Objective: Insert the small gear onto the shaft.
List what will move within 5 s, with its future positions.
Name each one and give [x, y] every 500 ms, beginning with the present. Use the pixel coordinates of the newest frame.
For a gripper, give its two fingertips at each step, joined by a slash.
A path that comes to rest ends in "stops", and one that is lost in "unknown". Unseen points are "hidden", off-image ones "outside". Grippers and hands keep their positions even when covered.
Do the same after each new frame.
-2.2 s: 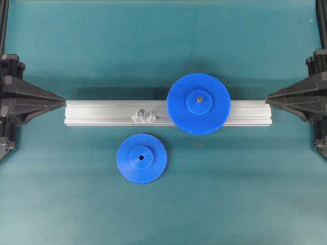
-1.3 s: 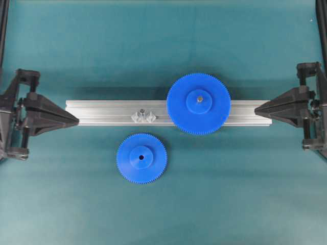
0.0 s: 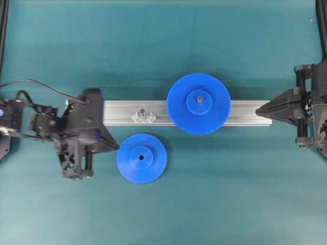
robot's left gripper: [114, 146]/[114, 148] [124, 150]/[124, 152] [130, 153]/[130, 155] [139, 155]/[139, 157] [143, 156]/[143, 159] [141, 156]/[140, 159] [141, 157]/[141, 159] [139, 156]/[138, 158] [143, 142]/[139, 173] [146, 141]/[141, 175] [144, 138]/[140, 171]

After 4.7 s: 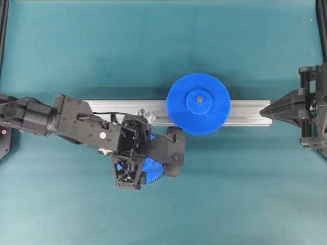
small blue gear: [142, 158] [142, 158] [142, 158] [142, 158] [142, 158] [142, 158] [141, 158] [139, 157] [137, 155] [137, 141] [137, 131]
robot's left gripper: [145, 142]/[141, 175] [144, 138]/[140, 172] [142, 141]/[138, 174] [143, 141]/[139, 174] [145, 141]/[141, 174] [144, 141]/[140, 174] [143, 142]/[140, 172] [140, 144]/[137, 169] [140, 141]/[136, 166] [139, 126]/[136, 154] [137, 111]/[134, 139]

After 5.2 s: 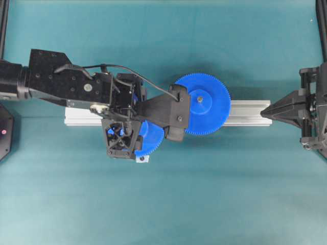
small blue gear: [137, 129] [139, 119] [141, 114] stops
robot's left gripper: [137, 110]/[134, 139] [140, 100]/[137, 128] [141, 93]/[139, 120] [143, 95]/[141, 122] [141, 97]/[138, 123] [139, 94]/[137, 120] [140, 94]/[138, 120] [140, 94]/[137, 120] [139, 94]/[137, 121] [135, 91]/[132, 126] [138, 91]/[135, 125]

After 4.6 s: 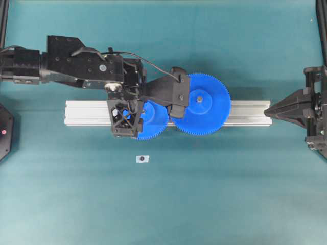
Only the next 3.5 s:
robot's left gripper: [136, 91]/[133, 125] [138, 90]/[135, 125] [138, 88]/[135, 123] [137, 82]/[134, 120] [136, 80]/[133, 118] [134, 78]/[132, 117] [137, 78]/[134, 117] [138, 78]/[135, 118]

